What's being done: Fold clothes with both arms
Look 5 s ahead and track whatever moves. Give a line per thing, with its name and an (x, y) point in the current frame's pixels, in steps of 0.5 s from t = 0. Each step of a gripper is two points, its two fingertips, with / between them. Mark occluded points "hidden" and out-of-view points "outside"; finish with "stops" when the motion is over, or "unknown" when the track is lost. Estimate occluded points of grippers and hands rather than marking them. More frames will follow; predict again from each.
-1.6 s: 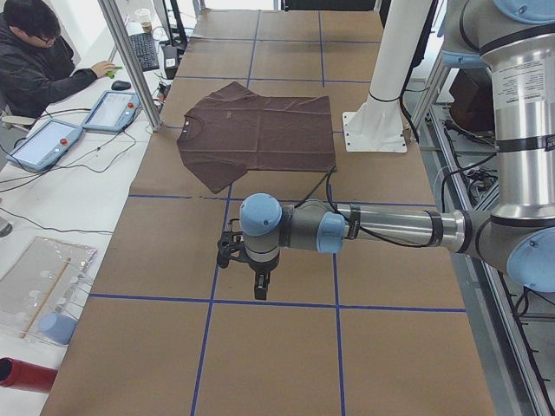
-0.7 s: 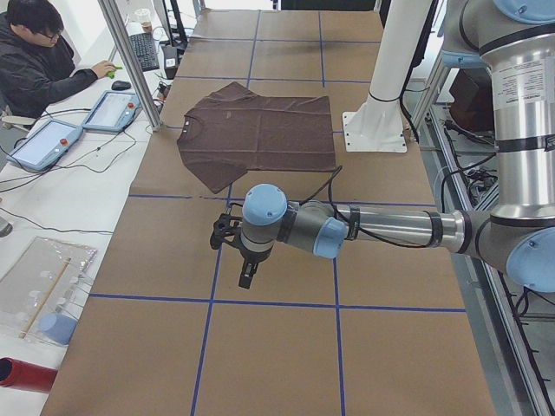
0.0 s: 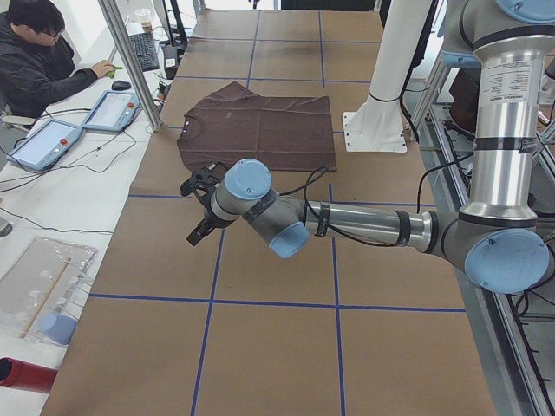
robot's right gripper: (254, 10)/(250, 3) (237, 37)/(236, 31) (228, 71)/(230, 65) (230, 80)/(232, 74) (232, 83)/(233, 77) (232, 85)/(234, 79) (233, 85)/(234, 80) (233, 86)/(234, 81) (230, 84)/(230, 84) (225, 88)/(225, 88) (224, 101)/(224, 101)

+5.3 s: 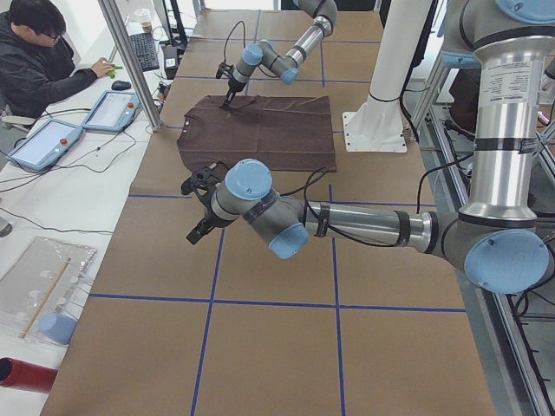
robot's left gripper: (194, 237)/(217, 217) (192, 230)/(215, 211) (195, 208)/(213, 187) (205, 187)/(210, 173) (211, 186)/(213, 176) (209, 192)/(210, 183) (210, 193)/(211, 185) (210, 194)/(212, 185) (211, 194)/(212, 185) (213, 194)/(214, 185) (213, 187)/(214, 187)
robot's right gripper: (225, 105)/(225, 104) (221, 101)/(224, 91) (224, 68)/(226, 59) (233, 44)/(231, 35) (236, 38)/(234, 29) stops

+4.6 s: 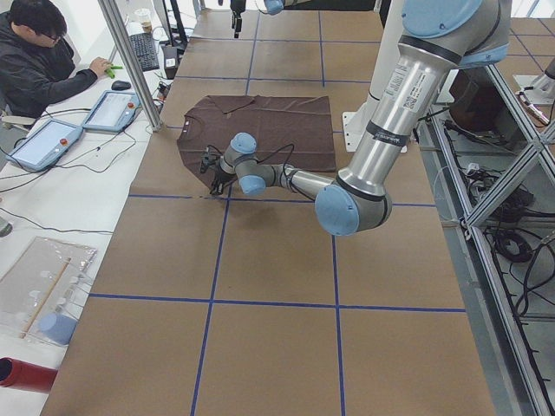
robot's left gripper: (213, 194)/(214, 186) (213, 185)/(214, 184) (218, 166)/(218, 165) (224, 150)/(224, 150) (223, 149)/(223, 149) (222, 150)/(222, 149) (223, 150)/(225, 139) (236, 148)/(240, 132) (271, 152)/(274, 134) (311, 164)/(311, 147) (335, 170)/(333, 161)
robot's right gripper: (236, 38)/(234, 29) (237, 38)/(234, 29) (236, 38)/(234, 29) (236, 38)/(234, 30) (236, 39)/(234, 30) (237, 39)/(234, 30) (237, 40)/(235, 31) (252, 55)/(253, 47) (288, 75)/(290, 67) (312, 83)/(313, 76) (314, 84)/(315, 76)

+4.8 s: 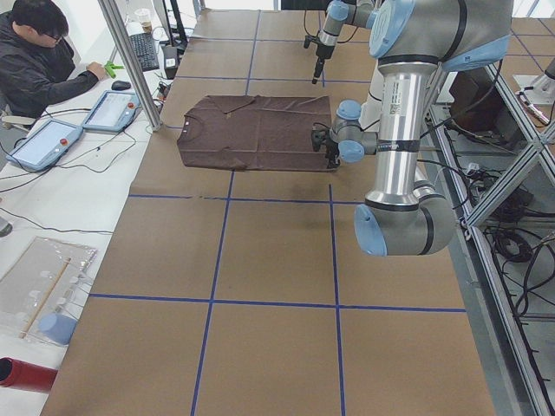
robot's left gripper: (328, 168)/(326, 157) (337, 171)/(335, 162) (337, 172)/(335, 163) (337, 173)/(335, 164) (337, 173)/(335, 164) (337, 172)/(335, 164) (335, 170)/(334, 166) (333, 168)/(333, 167) (331, 165)/(331, 165) (329, 162)/(329, 162) (329, 160)/(329, 160)
robot's right gripper: (313, 84)/(315, 76) (314, 84)/(315, 76) (314, 84)/(315, 76) (314, 84)/(315, 76) (313, 84)/(315, 76) (313, 84)/(315, 76) (313, 84)/(315, 76) (313, 85)/(315, 77) (315, 89)/(318, 83) (322, 95)/(325, 90) (325, 98)/(327, 93)

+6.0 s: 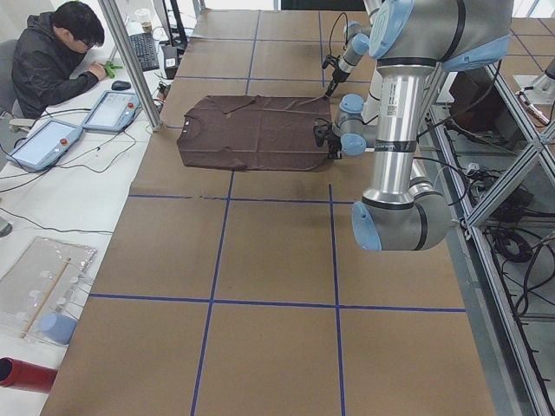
robot's left gripper: (329, 158)/(329, 157) (329, 157)/(329, 156) (329, 154)/(329, 154) (342, 122)/(342, 121) (339, 98)/(339, 98) (302, 111)/(302, 110) (267, 123)/(267, 123) (239, 141)/(239, 140) (224, 157)/(224, 157) (221, 164)/(221, 163) (221, 165)/(222, 161)
robot's right gripper: (324, 99)/(326, 95) (325, 98)/(325, 97) (323, 96)/(323, 96) (327, 69)/(327, 68) (328, 49)/(329, 49) (305, 47)/(305, 47) (269, 58)/(269, 57) (241, 75)/(241, 75) (228, 90)/(229, 90) stops

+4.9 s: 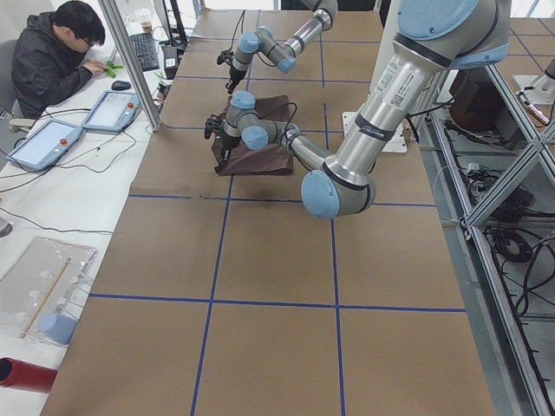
brown T-shirt: (253, 137) (253, 137) (253, 137) (253, 137) (253, 137) (253, 137) (253, 137) (252, 138) (244, 144) (231, 151) (217, 156)
robot's left gripper: (221, 165)/(222, 163) (225, 165)/(230, 150) (256, 167)/(259, 150) (276, 168)/(276, 161) (283, 171)/(283, 163) (285, 171)/(285, 164) (286, 171)/(286, 165) (285, 169)/(285, 169) (264, 179)/(264, 179) (204, 188)/(204, 188) (173, 187)/(173, 186)
robot's right gripper: (230, 93)/(231, 92) (229, 95)/(233, 87) (232, 92)/(237, 83) stops

